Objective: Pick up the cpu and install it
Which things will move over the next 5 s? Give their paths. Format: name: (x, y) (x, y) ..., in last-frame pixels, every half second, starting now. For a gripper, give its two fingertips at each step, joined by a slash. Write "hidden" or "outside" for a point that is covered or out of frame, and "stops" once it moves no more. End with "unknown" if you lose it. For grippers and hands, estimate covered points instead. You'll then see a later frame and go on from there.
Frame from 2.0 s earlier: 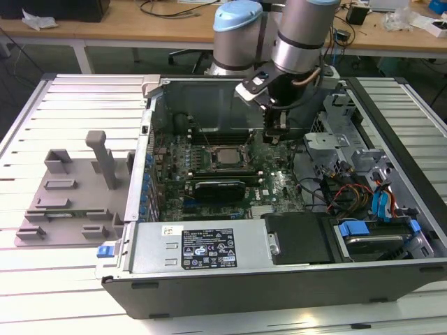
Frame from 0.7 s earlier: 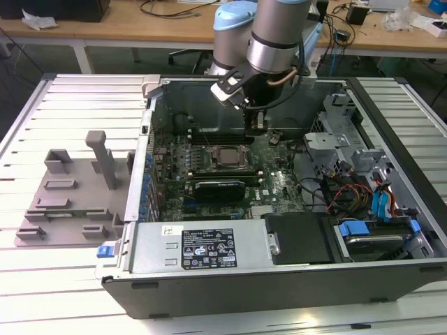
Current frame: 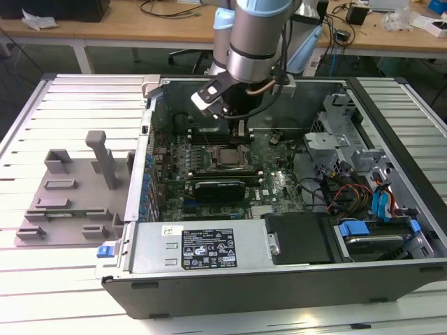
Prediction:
metal CPU socket load plate: (210, 152) (210, 152) (210, 152) (210, 152) (211, 152) (222, 154) (228, 156) stops
gripper: (231, 148)/(231, 148) (222, 152)/(222, 152) (220, 155)/(220, 154) (218, 155)/(218, 155) (219, 156)/(219, 156) (227, 156)/(227, 155) (236, 155)/(236, 154) (242, 151)/(241, 151) (243, 142)/(243, 141) (244, 137)/(244, 137) (244, 137)/(244, 137)

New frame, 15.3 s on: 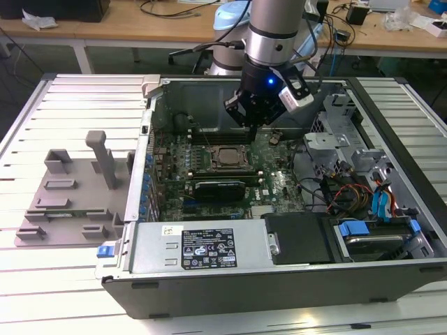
gripper: (250, 139)/(250, 139) (246, 139)/(245, 139) (237, 139)/(237, 139) (229, 139)/(229, 139) (219, 139)/(219, 139) (211, 139)/(210, 139) (208, 135)/(208, 135) (201, 135)/(201, 135) (196, 133)/(196, 133) (194, 129)/(193, 129) (195, 127)/(195, 127)

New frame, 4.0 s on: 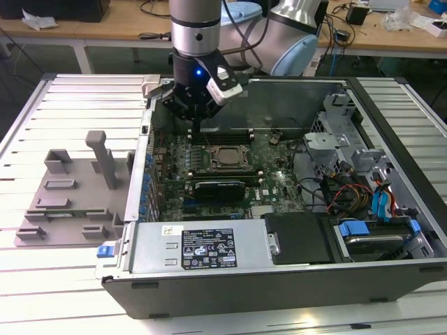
thin metal socket lever: (205, 136) (205, 136) (205, 136) (205, 136) (206, 136) (208, 135) (209, 135) (211, 135) (214, 136) (219, 137) (223, 139)
gripper: (196, 133)/(196, 133) (194, 129)/(193, 129) (195, 127)/(195, 127) (196, 127)/(196, 127) (197, 127)/(197, 127) (200, 127)/(200, 127) (203, 127)/(202, 127) (206, 127)/(205, 127) (210, 127)/(210, 127) stops

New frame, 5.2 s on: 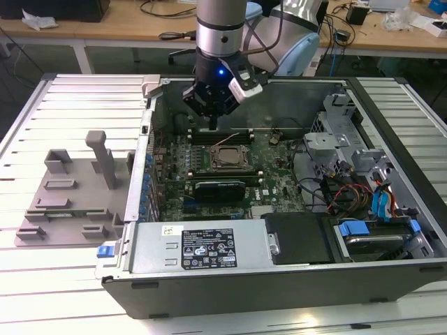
gripper: (212, 128)/(212, 128) (213, 129)/(212, 129) (213, 130)/(213, 130) (213, 130)/(213, 130) (214, 132)/(214, 132) (214, 133)/(214, 133) (215, 134)/(214, 134) (215, 135)/(215, 135) (216, 136)/(215, 136) stops

